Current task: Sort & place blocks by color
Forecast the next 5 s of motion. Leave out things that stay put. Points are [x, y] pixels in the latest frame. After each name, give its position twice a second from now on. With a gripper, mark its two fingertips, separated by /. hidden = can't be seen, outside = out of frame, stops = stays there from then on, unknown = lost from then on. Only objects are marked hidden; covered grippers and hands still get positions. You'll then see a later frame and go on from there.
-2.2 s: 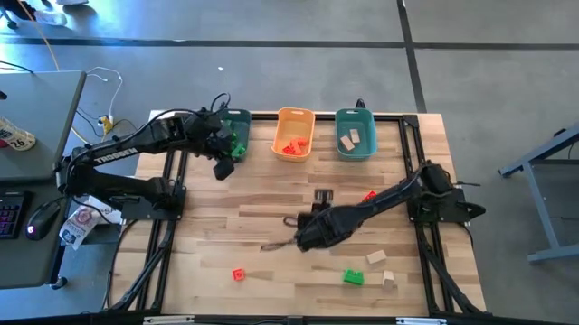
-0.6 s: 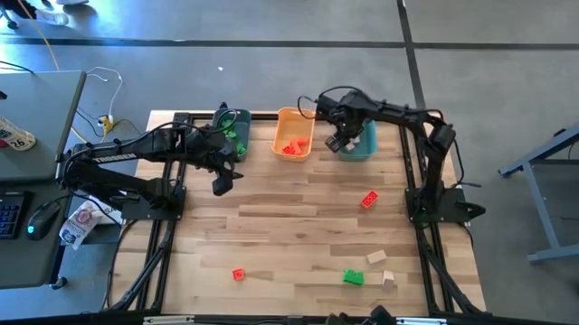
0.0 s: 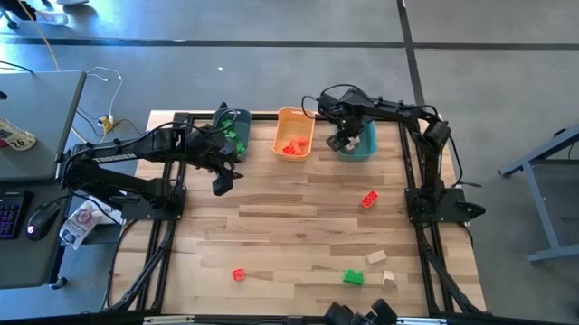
small wooden cube: [354, 143] [364, 151] [364, 151] hidden hidden [364, 151] stops
robot's right gripper: [348, 143]/[353, 138] [354, 146]/[361, 138] [353, 145]/[360, 136] [363, 171]/[370, 162] [373, 190]/[376, 179] [373, 201]/[373, 189] [366, 203]/[363, 192] [371, 204]/[366, 194] [372, 205]/[367, 195] [368, 203]/[368, 200] [353, 203]/[353, 199]

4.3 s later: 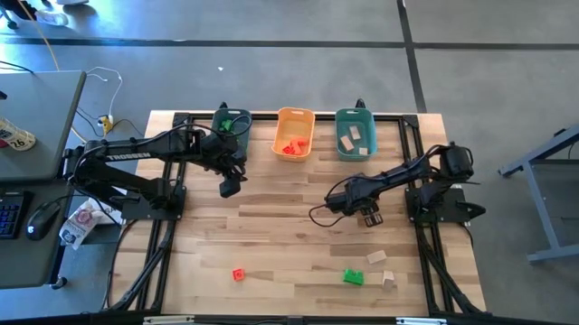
long red brick: hidden hidden hidden hidden [279, 173] [273, 170] [270, 168] [269, 165] [270, 159] [278, 152] [282, 148]
robot's left gripper: [244, 166]/[247, 179] [244, 166]/[247, 179] [250, 164]/[251, 177] [259, 162]/[259, 177] [267, 167]/[266, 182] [273, 165]/[273, 180] [276, 162]/[276, 177] [276, 167]/[276, 172] [272, 160]/[273, 164] [281, 151]/[282, 155] [284, 139]/[286, 142]
robot's right gripper: [369, 205]/[367, 198] [365, 204]/[364, 200] [328, 199]/[328, 195] [299, 185]/[299, 181] [279, 176]/[280, 172] [272, 173]/[273, 169] [268, 172]/[269, 167] [268, 172]/[269, 166] [281, 178]/[284, 166] [305, 200]/[308, 188] [312, 214]/[315, 202]

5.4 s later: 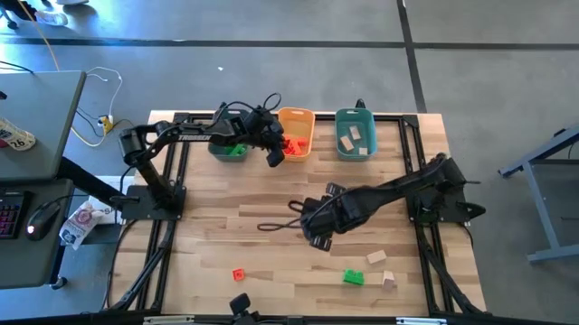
robot's left gripper: [284, 143]/[285, 146] [284, 144]/[286, 147] [286, 139]/[289, 145] [285, 137]/[290, 146] [290, 133]/[295, 143] [294, 135]/[298, 146] [293, 136]/[297, 147] [292, 135]/[296, 146] [291, 136]/[295, 147] [290, 138]/[294, 148] [282, 146]/[284, 157]
robot's right gripper: [316, 223]/[320, 211] [320, 235]/[324, 224] [337, 247]/[341, 235] [360, 252]/[363, 241] [373, 260]/[376, 249] [362, 283]/[366, 271] [356, 282]/[360, 268] [354, 281]/[359, 265] [354, 283]/[358, 266] [355, 277]/[358, 267] [352, 271]/[354, 265]

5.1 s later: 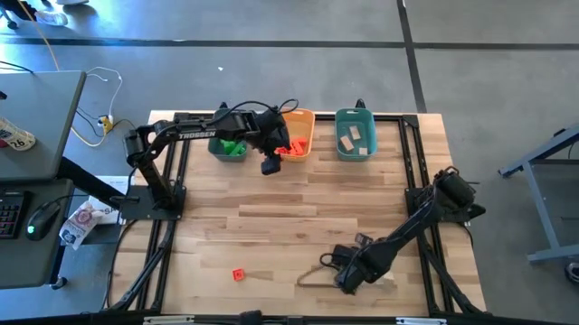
green brick: hidden [327, 237] [323, 219] [317, 212] [312, 209] [308, 207] hidden hidden hidden hidden [226, 141]
robot's left gripper: [282, 149]/[283, 160] [289, 168]/[286, 180] [301, 195]/[296, 208] [313, 203]/[308, 217] [313, 200]/[310, 214] [311, 204]/[310, 210] [296, 193]/[295, 199] [263, 164]/[262, 170] [239, 138]/[240, 144] [231, 133]/[233, 138] [233, 135]/[236, 141]
robot's right gripper: [347, 268]/[349, 262] [332, 243]/[335, 237] [327, 222]/[329, 216] [322, 217]/[325, 211] [314, 215]/[316, 209] [313, 214]/[316, 208] [321, 235]/[323, 219] [344, 244]/[345, 228] [364, 253]/[364, 236] [371, 263]/[371, 246] [375, 266]/[374, 249]

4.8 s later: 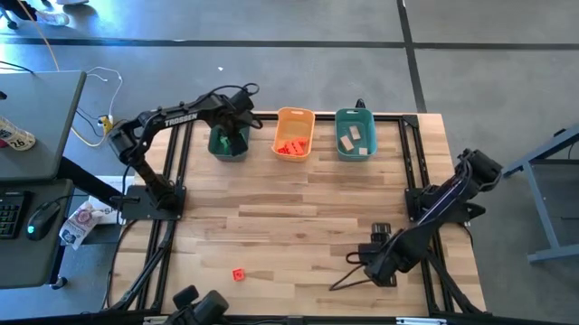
robot's left gripper: [233, 134]/[236, 140] [232, 134]/[236, 141] [232, 130]/[237, 140] [235, 130]/[239, 141] [244, 149]/[246, 160] [239, 164]/[240, 177] [233, 185]/[232, 198] [236, 202]/[235, 216] [232, 214]/[233, 227] [228, 222]/[231, 236] [229, 231]/[232, 244]
robot's right gripper: [374, 265]/[373, 249] [375, 265]/[374, 249] [375, 264]/[374, 250] [373, 263]/[373, 256] [354, 254]/[355, 248] [341, 223]/[342, 218] [335, 194]/[337, 189] [342, 157]/[346, 152] [352, 137]/[357, 133] [352, 140]/[357, 138] [349, 144]/[357, 139]

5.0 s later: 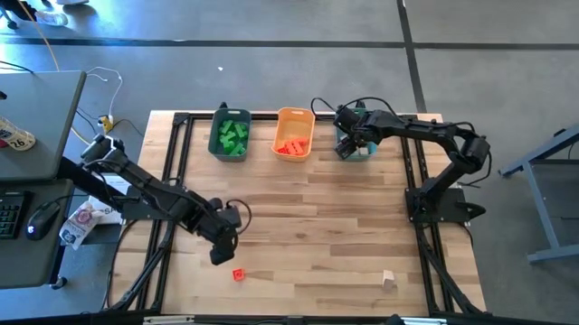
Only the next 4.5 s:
robot's left gripper: [229, 231]/[232, 244] [231, 246]/[234, 261] [236, 261]/[238, 276] [238, 266]/[239, 281] [238, 265]/[240, 280] [239, 267]/[239, 273] [254, 247]/[254, 254] [277, 217]/[277, 223] [290, 182]/[291, 188] [294, 159]/[296, 165]
robot's right gripper: [349, 144]/[357, 139] [349, 142]/[357, 136] [348, 142]/[356, 136] [347, 141]/[355, 135] [345, 142]/[354, 135] [346, 147]/[353, 141] [342, 161]/[348, 154] [345, 197]/[349, 187] [354, 221]/[358, 211] [358, 232]/[363, 222]

